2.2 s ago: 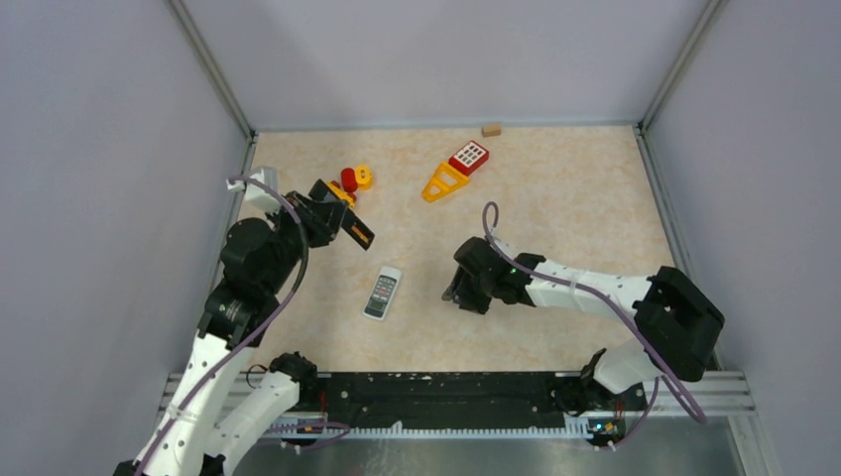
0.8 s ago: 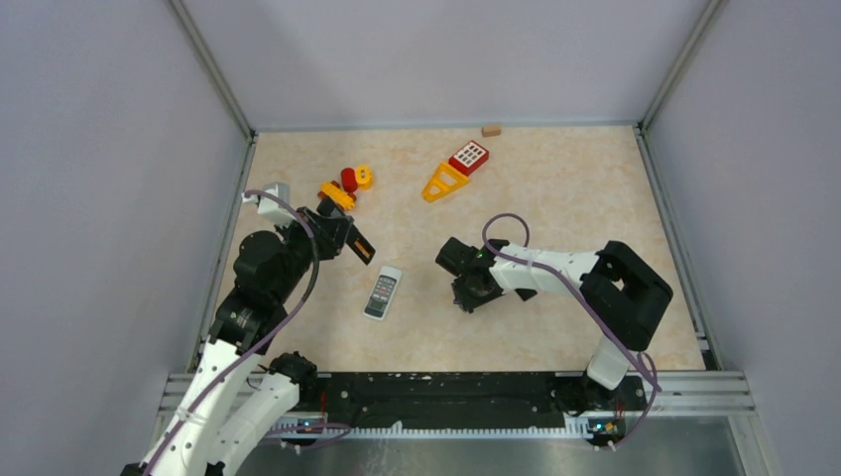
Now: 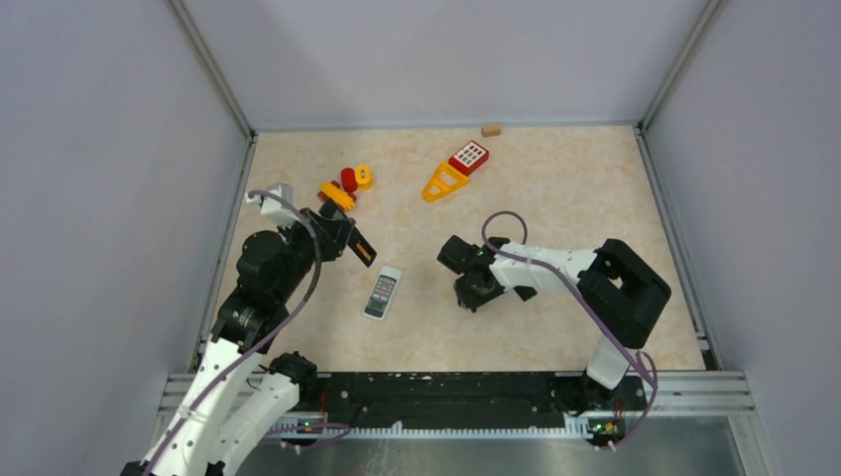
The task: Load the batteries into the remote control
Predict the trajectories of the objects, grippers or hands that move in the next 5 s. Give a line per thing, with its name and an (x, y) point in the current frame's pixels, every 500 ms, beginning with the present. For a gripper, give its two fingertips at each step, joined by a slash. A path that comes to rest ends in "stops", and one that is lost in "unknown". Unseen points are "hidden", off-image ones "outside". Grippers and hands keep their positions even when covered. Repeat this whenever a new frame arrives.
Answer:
black remote control: (348, 233) (374, 239) (387, 242) (412, 251) (422, 247) (421, 243) stops
purple battery: hidden hidden (459, 260) (450, 246) (440, 255) (434, 258) stops
robot's left gripper: (348, 220)/(352, 220) (375, 228)/(378, 227) (390, 229)/(393, 229) (416, 238)/(418, 237) (426, 235)/(428, 234) (424, 231)/(426, 229) stops
robot's right gripper: (464, 302)/(464, 303) (467, 288)/(468, 289) (460, 268)/(461, 268) (452, 256)/(453, 255) (447, 264)/(449, 263) (438, 267)/(440, 266) (439, 265)/(441, 264) (438, 264)/(442, 262) (437, 265)/(440, 264) stops

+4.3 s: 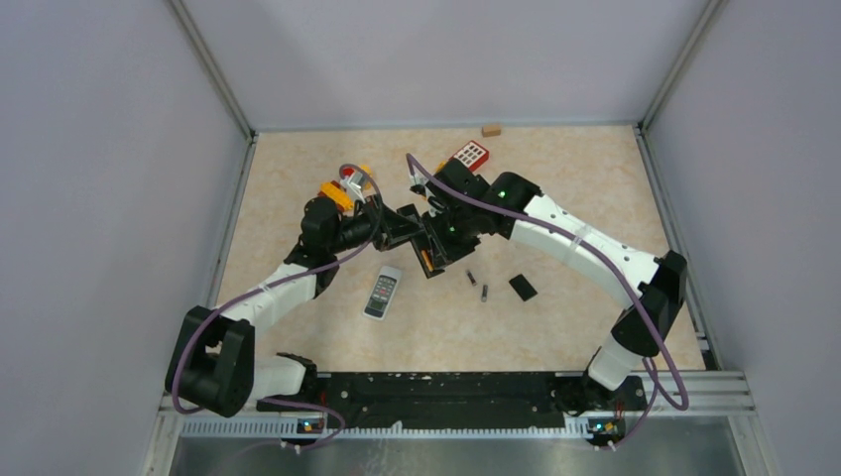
black remote control: (420, 241) (420, 239) (419, 238) (418, 238) (418, 239) (417, 239) (417, 239) (418, 232) (421, 211) (421, 199) (420, 197)
purple battery: (434, 258) (432, 256) (431, 255) (430, 255) (430, 255) (429, 255) (429, 255) (431, 248) (433, 225) (433, 211) (431, 208)
robot's left gripper: (424, 228)/(425, 226) (422, 228)/(423, 226) (422, 227)/(423, 225) (421, 226)/(422, 224) (422, 228)/(422, 226) (422, 228)/(422, 226) (420, 227)/(421, 225) (421, 223)/(422, 220) (424, 193)/(423, 190) (423, 184)/(421, 181) (422, 183)/(420, 179)
robot's right gripper: (437, 266)/(440, 264) (435, 270)/(438, 269) (435, 270)/(440, 267) (435, 267)/(439, 265) (431, 259)/(435, 257) (431, 259)/(435, 257) (427, 258)/(436, 255) (426, 240)/(451, 238) (429, 207)/(446, 216) (438, 207)/(451, 219) (438, 203)/(446, 214)

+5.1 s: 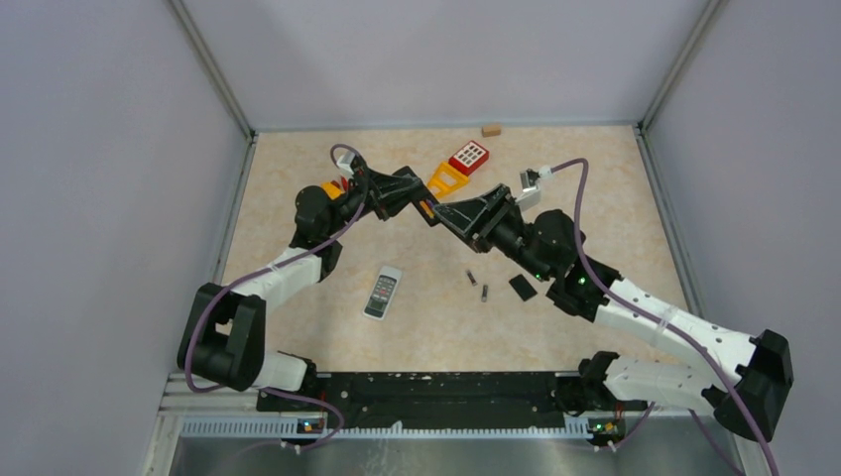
black remote control: (419, 196) (417, 194) (415, 195) (411, 199) (400, 204) (392, 219) (390, 223) stops
purple battery: (431, 208) (429, 206) (428, 208) (426, 215) (415, 224) (406, 239) (405, 242) stops
robot's left gripper: (422, 183)/(420, 179) (421, 181)/(419, 178) (418, 179)/(416, 175) (414, 181)/(414, 179) (407, 191)/(408, 190) (394, 207)/(395, 206) (392, 212)/(394, 211) stops
robot's right gripper: (435, 206)/(442, 216) (435, 208)/(438, 213) (434, 208)/(435, 211) (434, 218)/(441, 227) (450, 219)/(472, 222) (506, 257)/(540, 260) (510, 298)/(539, 295) (510, 295)/(535, 290) (505, 294)/(533, 289) (509, 293)/(531, 287) (514, 291)/(527, 287)

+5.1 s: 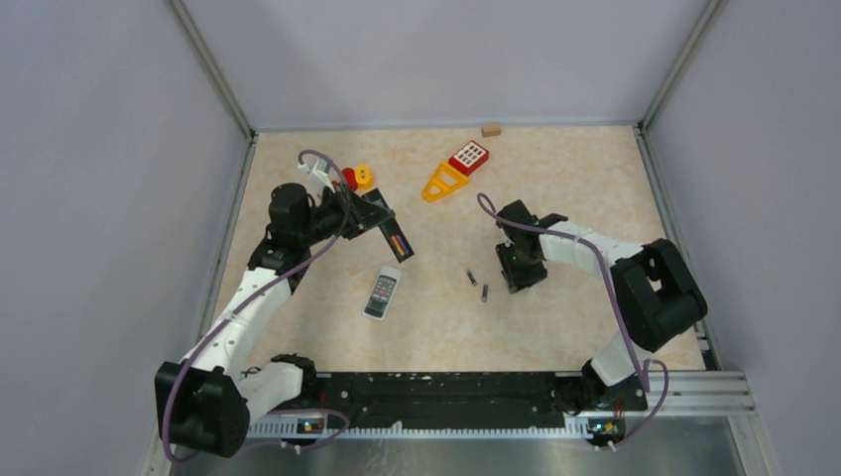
black battery cover: (518, 280) (459, 255) (428, 248) (409, 245) (405, 246) stops
robot's right gripper: (513, 289)/(526, 285) (466, 263)/(478, 258) (421, 258)/(433, 251) (409, 256)/(422, 250) (405, 259)/(419, 253) (406, 262)/(419, 255) (406, 263)/(419, 255) (406, 267)/(419, 260) stops

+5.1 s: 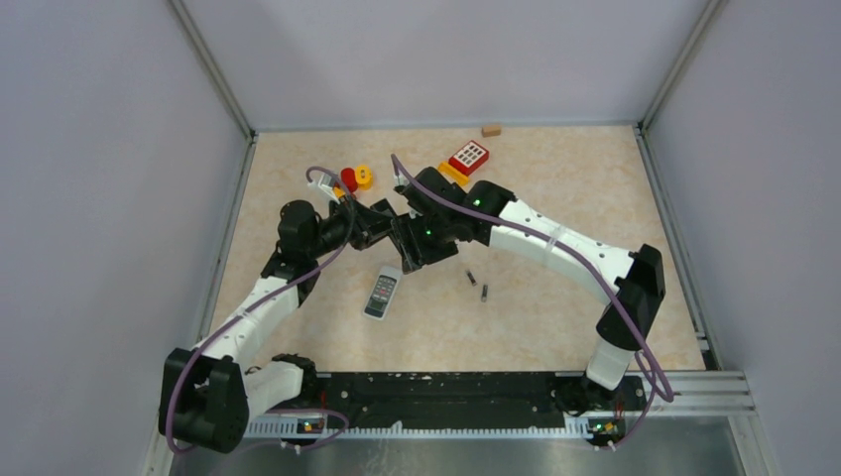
black remote control: (397, 234) (397, 234) (396, 235) (397, 235) (397, 234) (398, 226) (399, 216) (395, 213) (391, 209) (396, 221) (397, 241)
black battery cover: (406, 252) (406, 252) (406, 254) (409, 252) (410, 251) (412, 243) (414, 233) (410, 230) (405, 228) (409, 244) (404, 266)
robot's left gripper: (402, 222)/(403, 220) (401, 223)/(402, 221) (400, 225)/(401, 223) (401, 226)/(402, 223) (399, 224)/(399, 222) (399, 217)/(400, 215) (400, 202)/(400, 199) (400, 199)/(400, 196) (396, 196)/(395, 193) (398, 204)/(398, 203) (405, 229)/(405, 229)
robot's right gripper: (406, 269)/(426, 261) (405, 269)/(426, 261) (405, 270)/(427, 261) (407, 266)/(430, 257) (403, 261)/(433, 251) (414, 248)/(440, 254) (408, 232)/(424, 246) (413, 231)/(417, 238) (401, 224)/(403, 228) (399, 226)/(408, 233) (403, 258)/(414, 242)

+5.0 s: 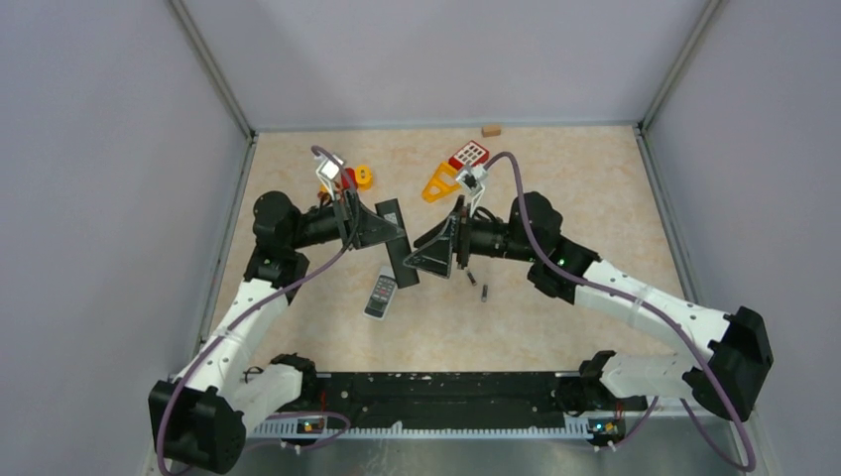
black remote control: (397, 243) (398, 239) (443, 224) (535, 221) (547, 229) (544, 231) (543, 231) (543, 231) (543, 231) (543, 231) hidden
black battery cover: (403, 268) (404, 264) (418, 251) hidden (557, 250) (554, 251) (553, 251) (553, 251) (553, 251) (553, 251) hidden
white remote control: (382, 292) (382, 292) (382, 292) (382, 292) (382, 292) (382, 292) (382, 292) (385, 291) (405, 282) (424, 274) (444, 270)
robot's left gripper: (405, 229)/(405, 230) (403, 228)/(403, 230) (384, 215)/(401, 218) (356, 223)/(384, 220) (354, 228)/(383, 223) (346, 238)/(376, 227) (354, 286)/(384, 275) (369, 295)/(397, 294) (376, 293)/(397, 296) (410, 271)/(429, 278) (434, 261)/(450, 272)
robot's right gripper: (403, 259)/(413, 243) (392, 258)/(393, 256) (439, 231)/(441, 231) (542, 230)/(545, 230) (560, 242)/(562, 241) (539, 243)/(555, 239) (504, 240)/(522, 242) (498, 247)/(515, 250) (497, 248)/(514, 251) (474, 241)/(488, 247) (442, 245)/(453, 255)

